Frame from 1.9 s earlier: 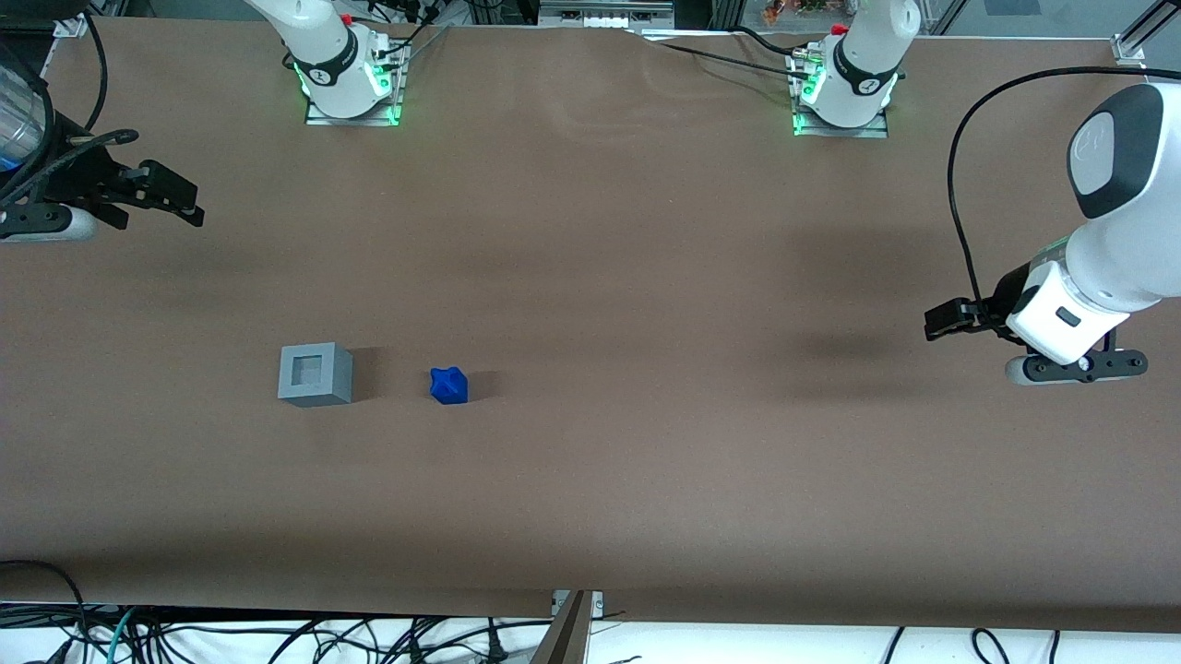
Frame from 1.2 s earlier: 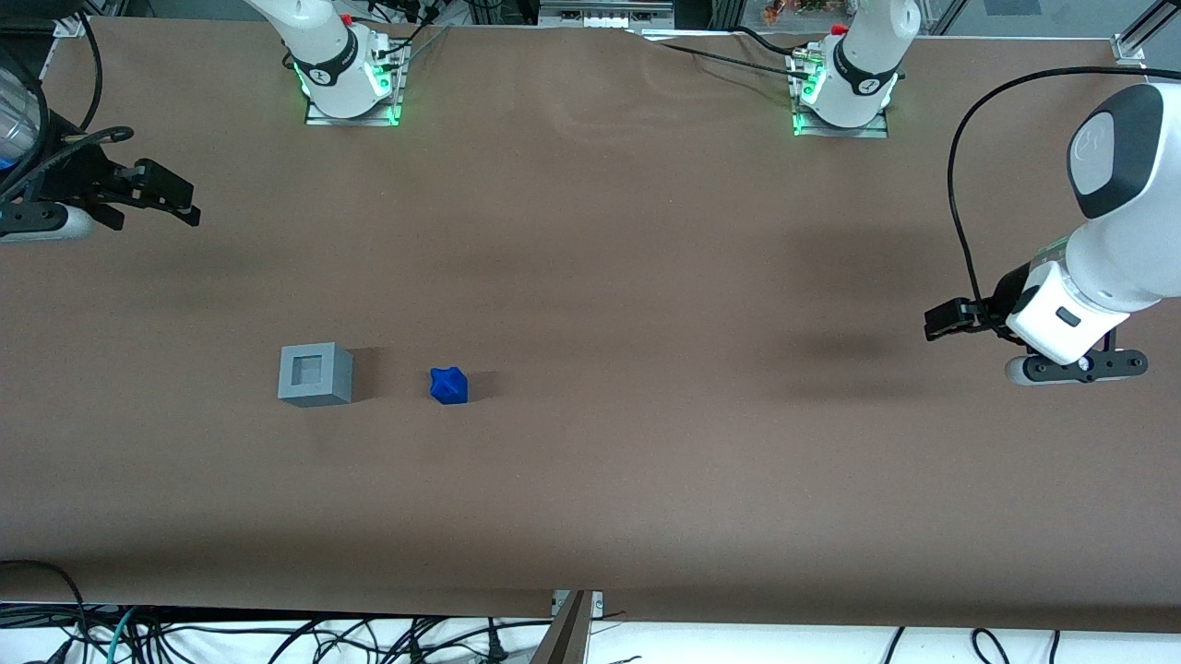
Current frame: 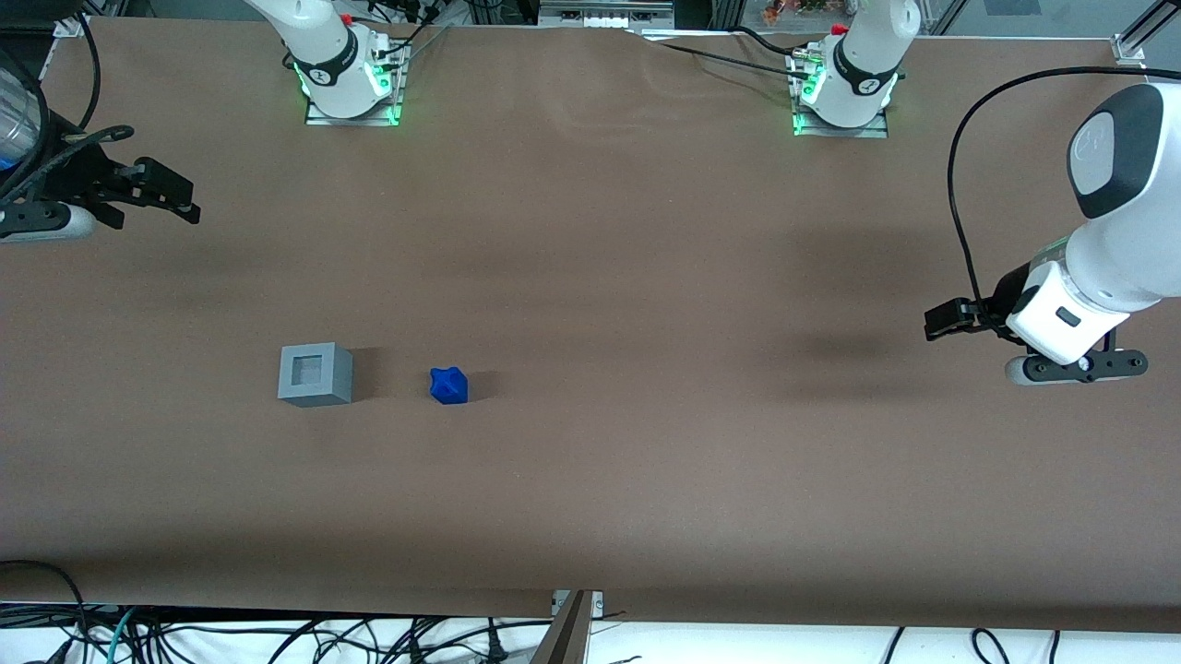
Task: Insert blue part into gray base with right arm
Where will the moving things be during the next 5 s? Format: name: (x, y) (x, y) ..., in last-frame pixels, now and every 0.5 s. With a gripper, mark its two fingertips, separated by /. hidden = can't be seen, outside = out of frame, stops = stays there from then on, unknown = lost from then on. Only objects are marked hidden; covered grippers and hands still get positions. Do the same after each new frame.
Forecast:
blue part: (448, 386) (448, 386) (448, 386) (448, 386) (448, 386) (448, 386) (448, 386) (448, 386) (448, 386) (448, 386) (418, 380)
gripper: (125, 223)/(195, 218) (122, 223)/(191, 218) (122, 222)/(191, 217) (124, 222)/(193, 217) (201, 265)/(267, 259) (360, 355)/(416, 349) (405, 381)/(456, 375) (422, 381)/(472, 376) (426, 386)/(469, 382) (433, 389)/(460, 386) (401, 384)/(429, 380)

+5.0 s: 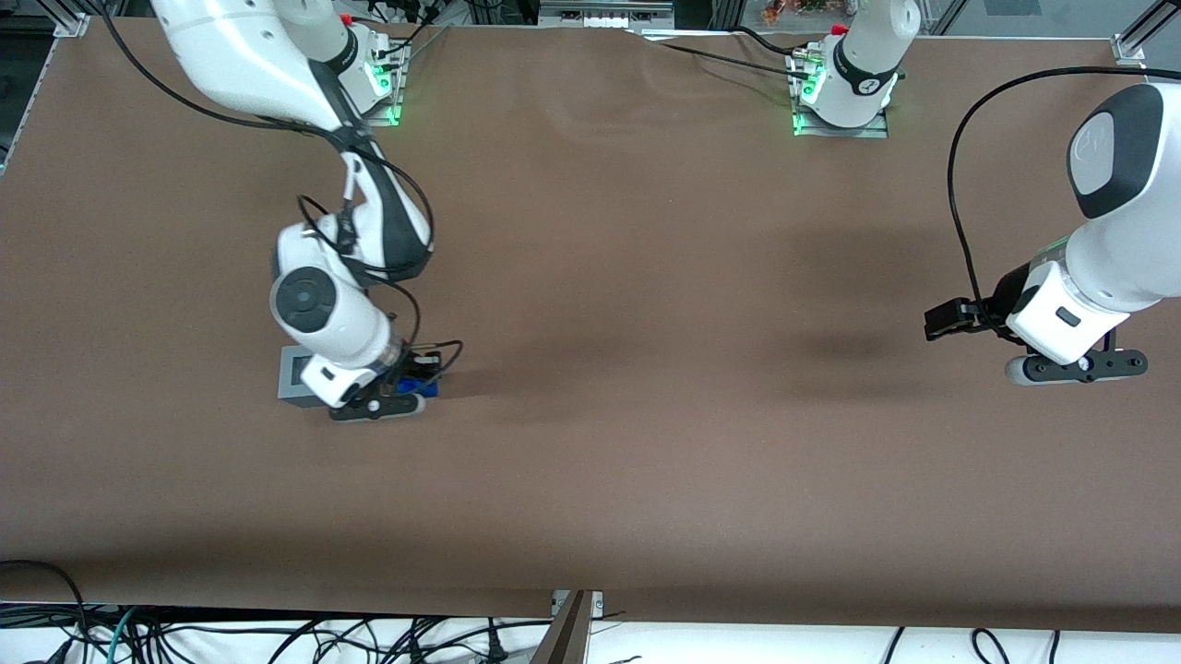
blue part: (417, 380) (292, 353) (278, 349) (284, 354) (291, 359) stops
gripper: (400, 383)/(428, 380) (260, 353)/(291, 348) (260, 350)/(289, 347) (268, 355)/(296, 352) (276, 362)/(304, 359) (276, 365)/(304, 362) (283, 368)/(311, 365) (276, 369)/(321, 365) (265, 361)/(317, 357) (174, 283)/(237, 276) (145, 234)/(210, 226)

